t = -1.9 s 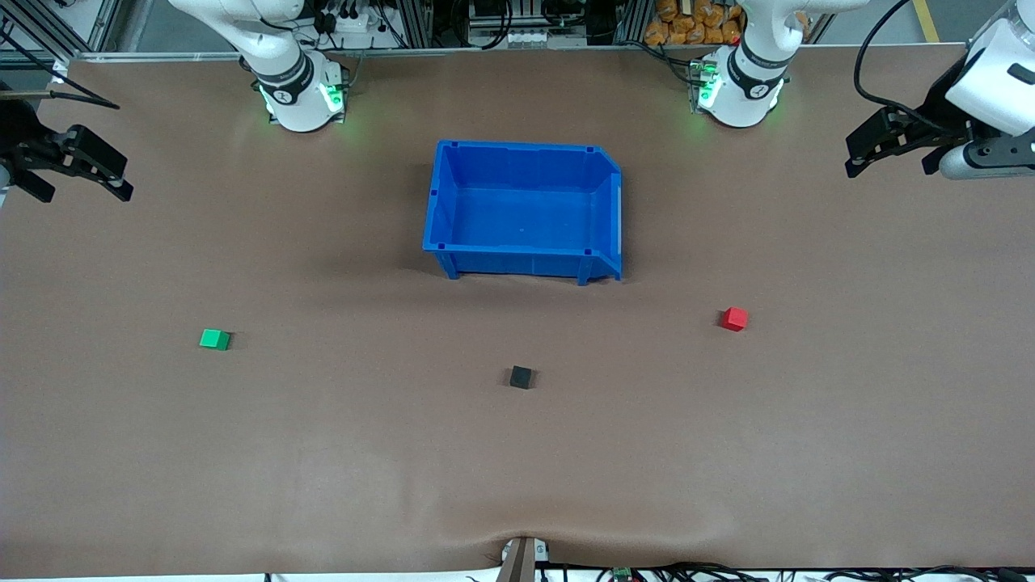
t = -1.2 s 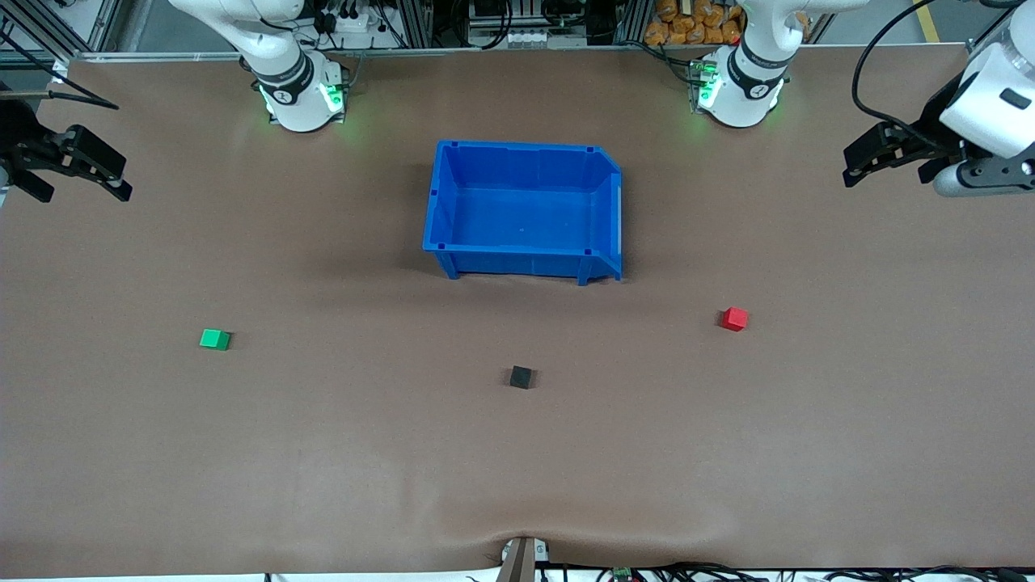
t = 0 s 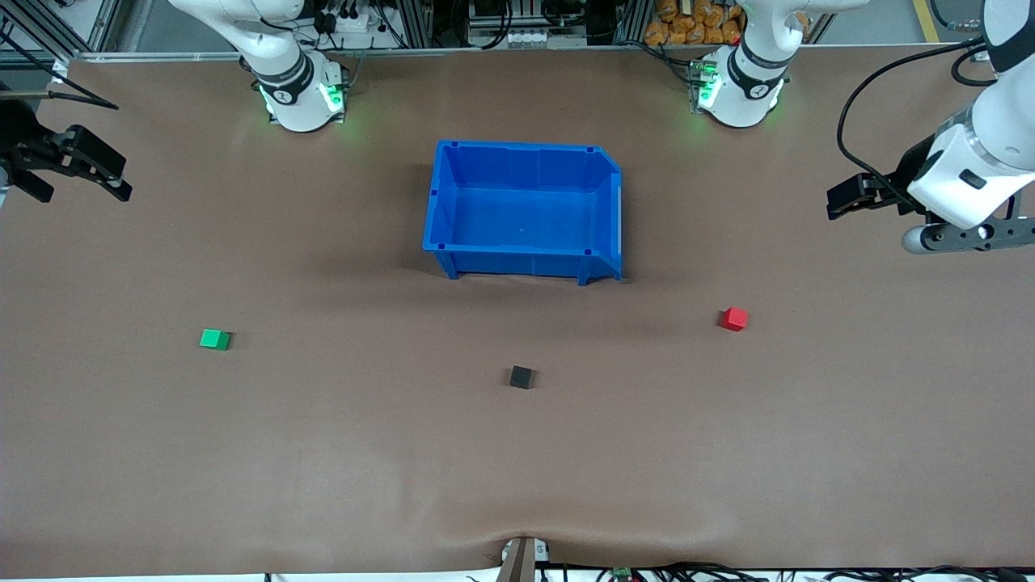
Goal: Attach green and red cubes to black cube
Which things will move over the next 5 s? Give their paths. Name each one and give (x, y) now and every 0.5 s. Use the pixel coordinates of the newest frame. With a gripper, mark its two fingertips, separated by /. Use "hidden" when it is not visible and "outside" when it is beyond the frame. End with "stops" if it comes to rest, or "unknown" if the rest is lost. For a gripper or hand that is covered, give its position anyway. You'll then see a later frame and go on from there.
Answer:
red cube: (734, 318) (734, 318) (734, 318) (734, 318) (734, 318) (734, 318) (734, 318) hidden hidden hidden (734, 340)
robot's left gripper: (834, 217)/(900, 211) (844, 241)/(910, 235) (806, 276)/(867, 276) (747, 313)/(796, 313) (726, 315)/(771, 320) (718, 321)/(758, 328) (719, 321)/(751, 327) (717, 322)/(745, 327) (718, 322)/(741, 327) (721, 323)/(738, 327) (747, 347)/(765, 348)
robot's right gripper: (54, 196)/(126, 195) (54, 196)/(126, 195) (54, 196)/(126, 195) (54, 196)/(126, 195) (68, 211)/(137, 210) (87, 240)/(153, 240) (114, 261)/(171, 263) (109, 269)/(160, 275) (126, 282)/(175, 287) (174, 340)/(215, 346) (190, 339)/(229, 345)

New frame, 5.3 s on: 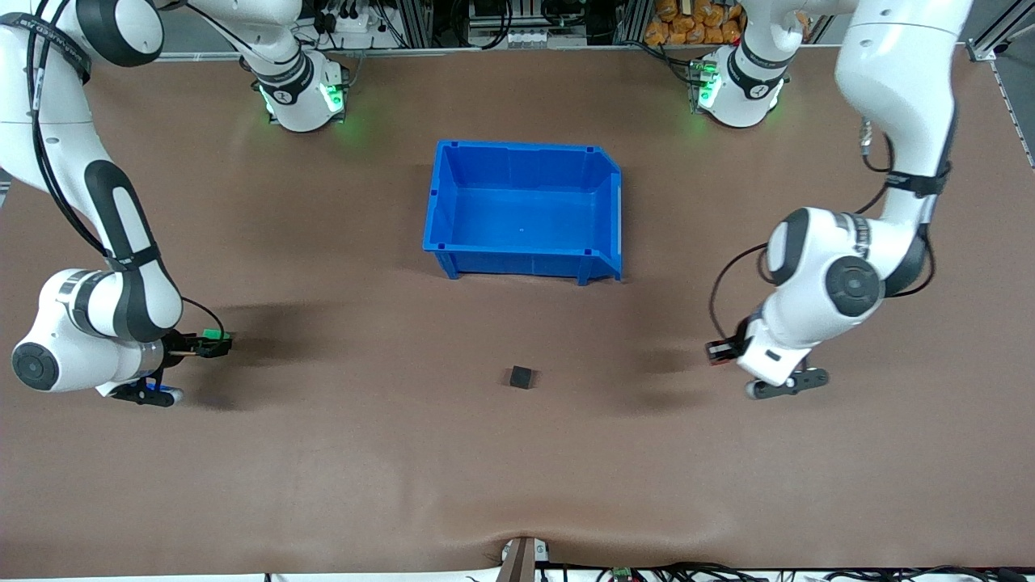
green cube: (215, 339) (215, 340) (230, 346) (291, 346) (379, 361) (445, 373) (475, 375) (487, 375) (494, 375) stops
red cube: (721, 354) (624, 358) (611, 371) (597, 379) (582, 388) (567, 386) (559, 390) (553, 392) (549, 392) stops
robot's left gripper: (719, 361)/(737, 357) (625, 366)/(639, 354) (613, 379)/(620, 362) (601, 391)/(606, 373) (586, 398)/(589, 380) (573, 396)/(577, 378) (565, 399)/(570, 381) (559, 402)/(563, 385) stops
robot's right gripper: (193, 337)/(227, 342) (208, 337)/(224, 341) (224, 340)/(239, 346) (292, 334)/(304, 348) (383, 355)/(389, 374) (449, 362)/(449, 382) (483, 366)/(481, 385) (496, 366)/(493, 384) (504, 367)/(501, 385) (489, 353)/(483, 396) (433, 362)/(432, 409)

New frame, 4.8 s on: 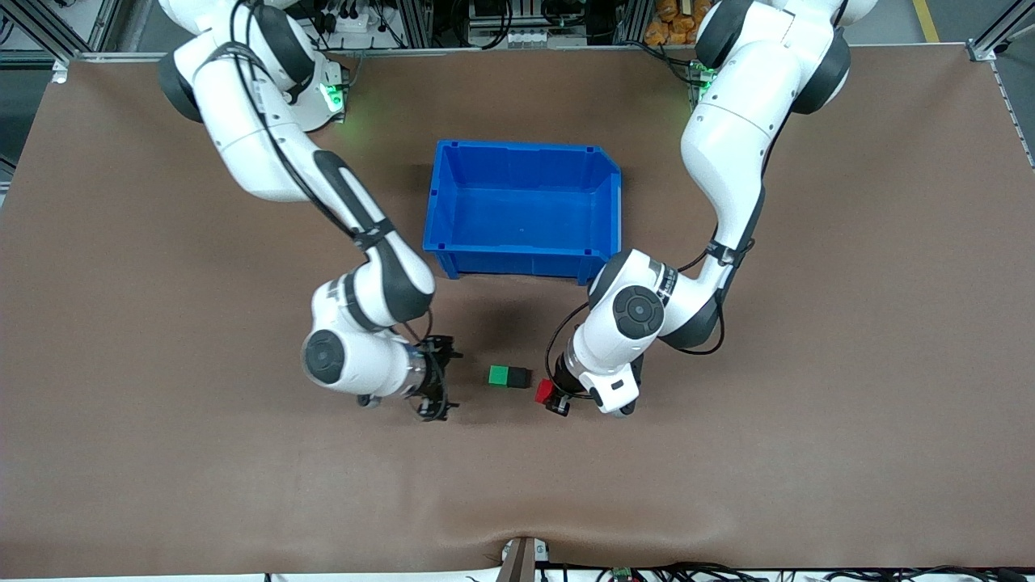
red cube: (545, 391) (545, 388) (539, 381) (540, 379) (541, 377) (540, 375) stops
robot's left gripper: (551, 402)/(555, 384) (550, 398)/(555, 381) (543, 391)/(548, 374) (549, 382)/(553, 364) (550, 381)/(550, 363) (546, 381)/(545, 363) (538, 380)/(537, 362) (534, 381)/(533, 347) (543, 370)/(546, 322) (603, 347)/(621, 296) (682, 308)/(720, 265)
robot's right gripper: (459, 357)/(455, 403) (372, 363)/(383, 409) (283, 379)/(315, 410) (164, 408)/(207, 419) (56, 340)/(115, 346) (79, 262)/(146, 262) (90, 232)/(156, 232) (63, 208)/(129, 207) (61, 211)/(128, 208) (53, 214)/(124, 206) (46, 213)/(119, 206)

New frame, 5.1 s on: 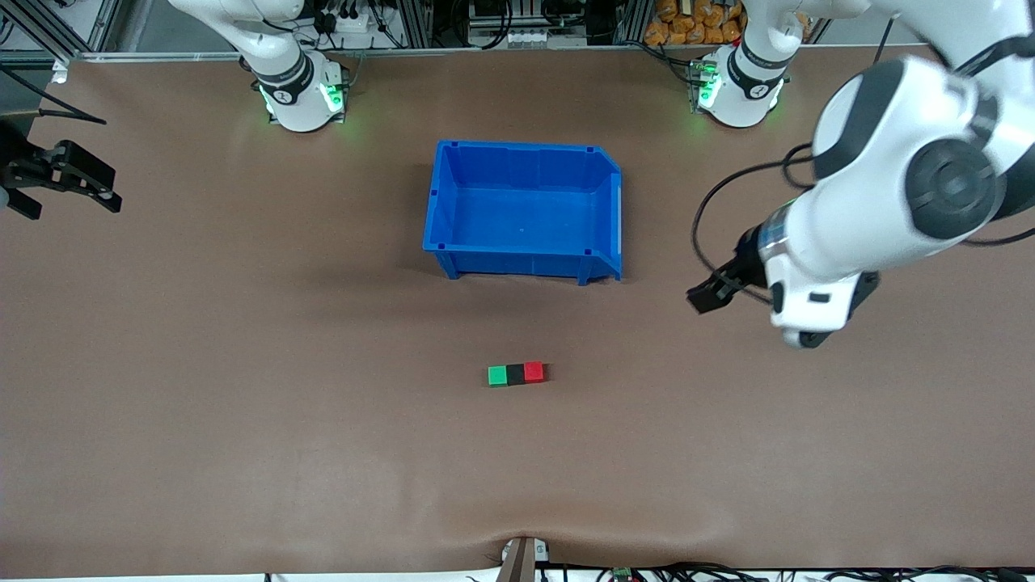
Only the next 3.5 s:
robot's left gripper: (695, 298)/(737, 257) (742, 262)/(797, 231) (780, 247)/(841, 220) (819, 228)/(888, 207) (875, 211)/(948, 193) (886, 202)/(959, 185) (918, 181)/(990, 165) (903, 181)/(974, 168)

